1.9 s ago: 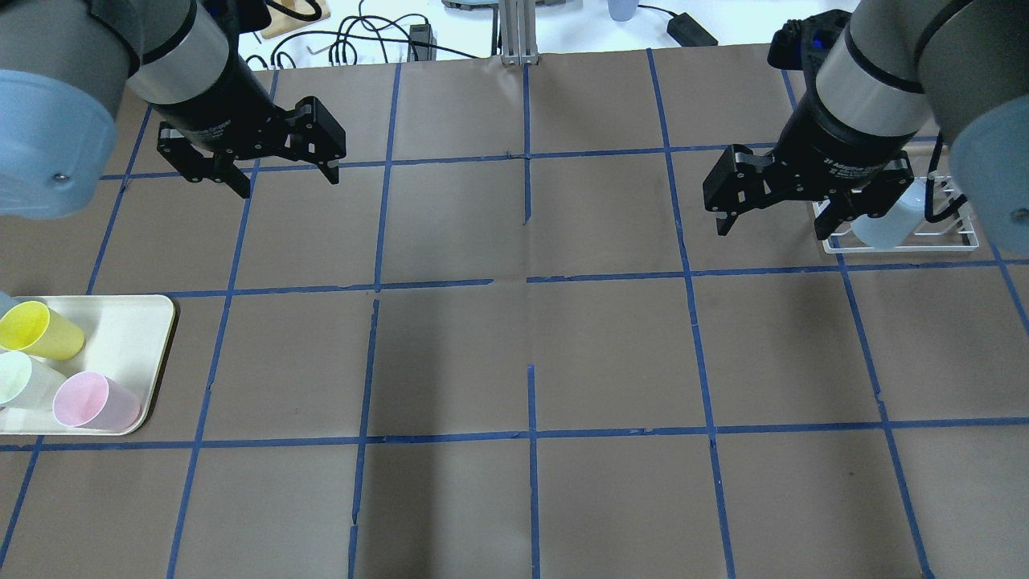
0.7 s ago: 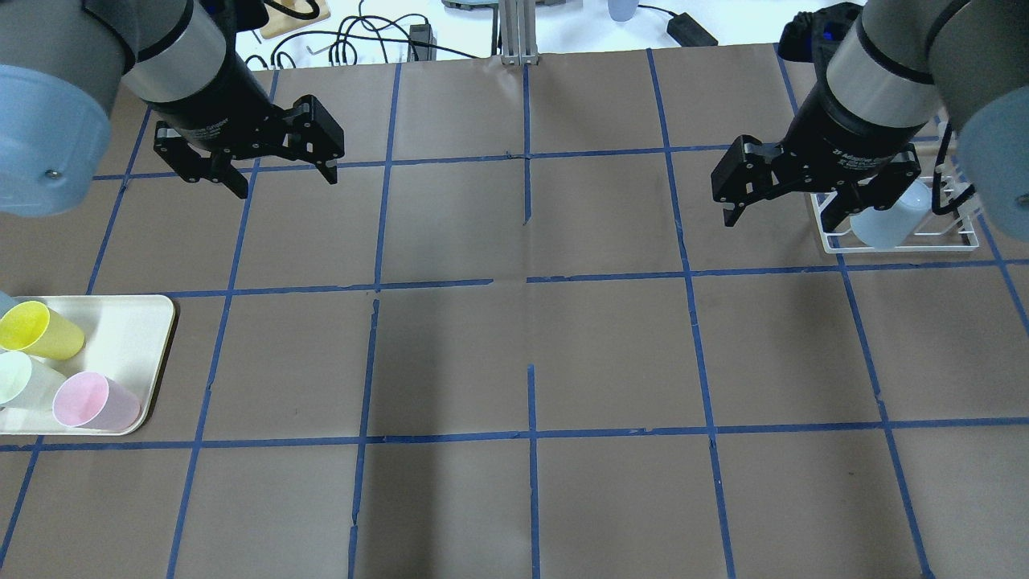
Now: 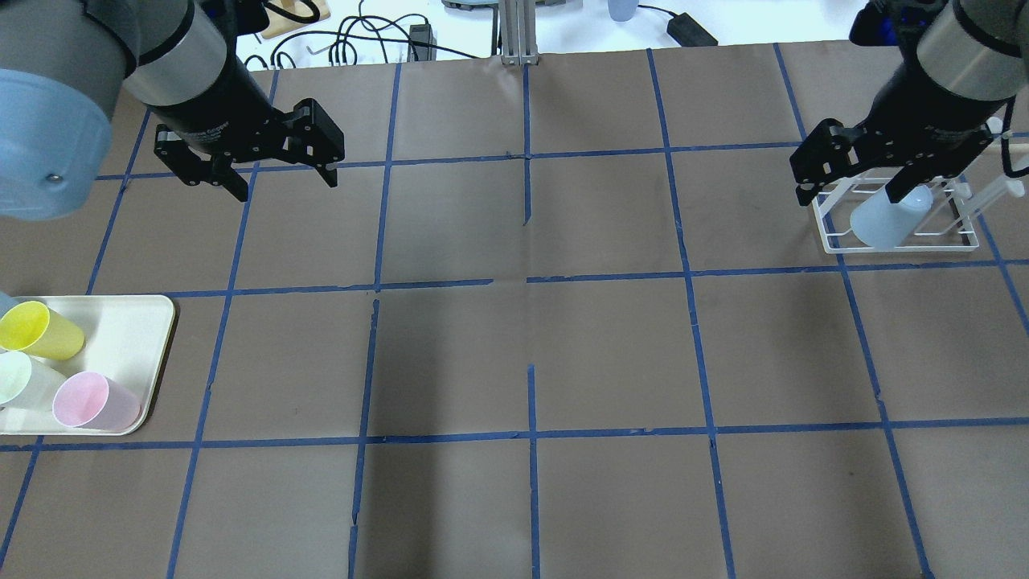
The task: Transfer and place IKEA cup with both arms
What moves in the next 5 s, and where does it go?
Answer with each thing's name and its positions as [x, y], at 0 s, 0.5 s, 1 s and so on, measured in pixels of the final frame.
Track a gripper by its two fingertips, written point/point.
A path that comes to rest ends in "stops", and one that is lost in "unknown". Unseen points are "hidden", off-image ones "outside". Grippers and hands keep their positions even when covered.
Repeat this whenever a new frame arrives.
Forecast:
light blue cup: [891, 214] [891, 214] [891, 214] [891, 214] [891, 214] [891, 214] [891, 214] [890, 215] [892, 215] [902, 211] [920, 203]
robot's right gripper: [821, 196]/[903, 193] [869, 179]/[942, 168] [898, 187]/[963, 173] [888, 199]/[950, 189] [879, 199]/[941, 193] [871, 202]/[933, 197] [871, 203]/[929, 199] [873, 202]/[926, 198] [878, 200]/[923, 196] [889, 196]/[934, 192] [909, 185]/[958, 179]

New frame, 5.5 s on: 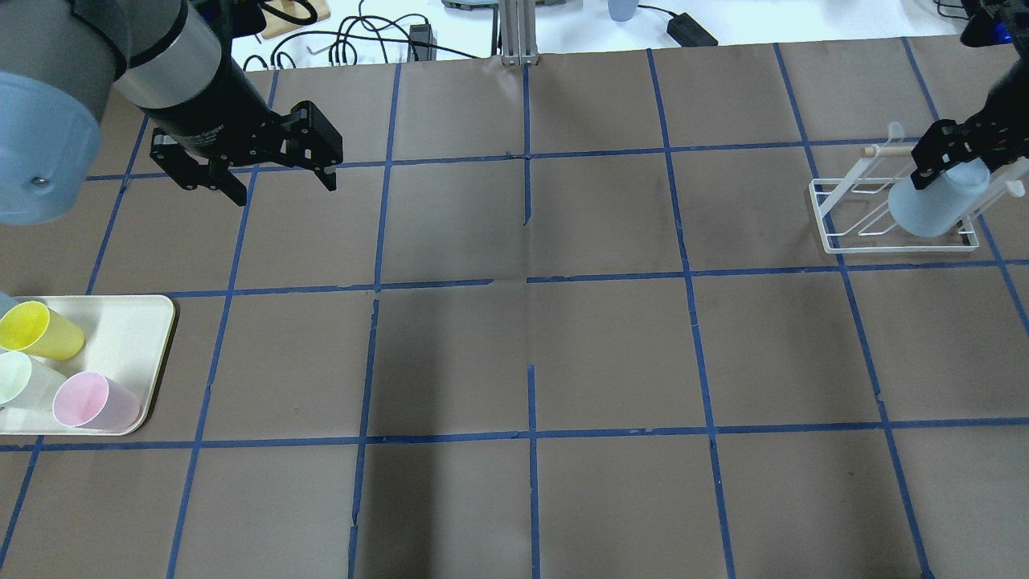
light blue cup: [937, 196] [850, 182] [633, 134] [567, 124] [529, 136] [503, 145] [503, 145] [489, 152] [480, 157] stops
robot's left gripper: [249, 199]/[330, 184] [271, 222]/[345, 191] [259, 223]/[315, 179] [214, 219]/[248, 163] [255, 184]/[263, 107] [359, 174]/[368, 93] [388, 137]/[394, 56] [424, 134]/[438, 60] [434, 139]/[450, 64] [443, 160]/[462, 86] [466, 144]/[474, 118]
robot's right gripper: [920, 180]/[972, 173] [789, 164]/[831, 164] [634, 110]/[657, 130] [567, 106]/[568, 144] [525, 122]/[526, 169] [522, 117]/[523, 166] [522, 117]/[523, 166] [509, 124]/[511, 173] [497, 130]/[501, 178] stops

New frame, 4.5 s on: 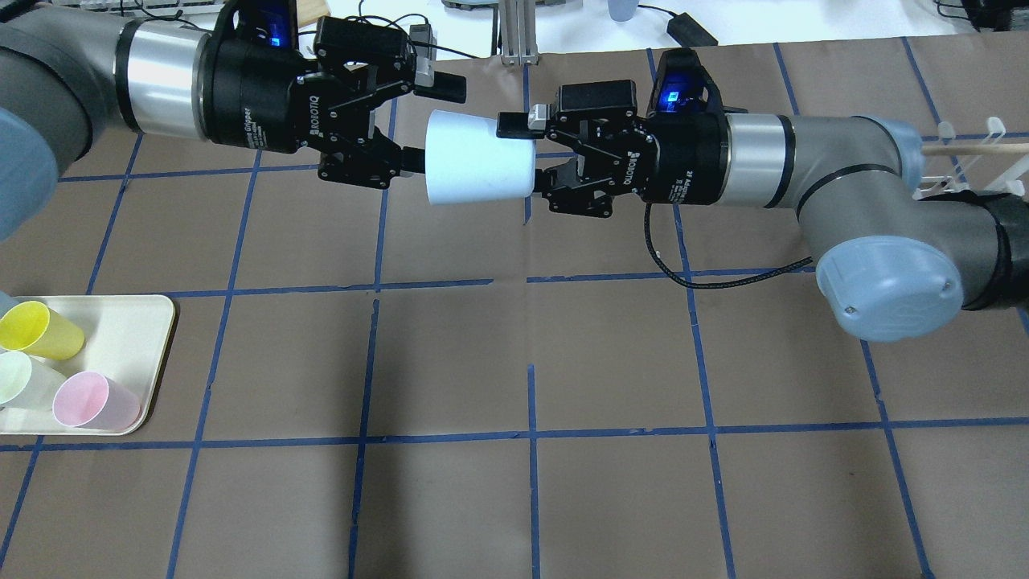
light blue cup: [479, 158] [479, 157] [479, 156] [476, 154] [464, 152] [378, 207] [241, 252] [180, 277] [122, 301] [109, 318] [119, 321]
robot's left gripper: [444, 161]/[463, 88] [467, 142]/[474, 119] [469, 130]/[470, 124] [467, 126]/[468, 122] [457, 121]/[458, 117] [392, 176]/[394, 174] [266, 237]/[269, 237] [165, 248]/[168, 248] [126, 295]/[129, 295] [127, 314]/[129, 314] [103, 311]/[142, 314]
robot's right gripper: [497, 130]/[500, 179] [497, 130]/[500, 179] [498, 129]/[501, 178] [501, 125]/[504, 179] [535, 101]/[535, 178] [595, 89]/[609, 162] [635, 115]/[678, 175] [709, 153]/[779, 196] [749, 200]/[839, 217] [741, 215]/[830, 225] [742, 213]/[832, 219]

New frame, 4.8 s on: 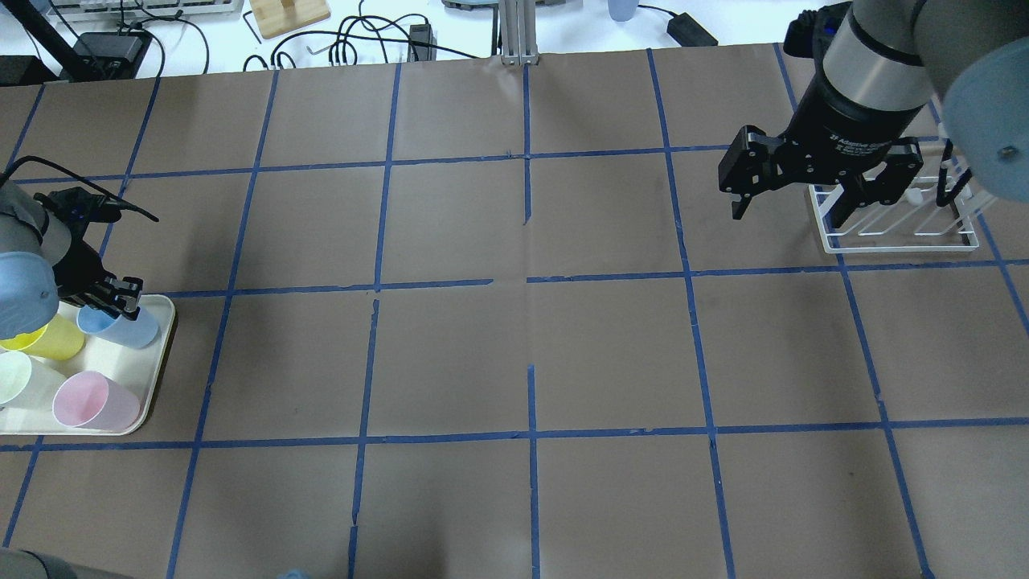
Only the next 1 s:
robot's left gripper: [116, 314]/[137, 316] [75, 278]/[136, 283] [118, 180]/[192, 176]

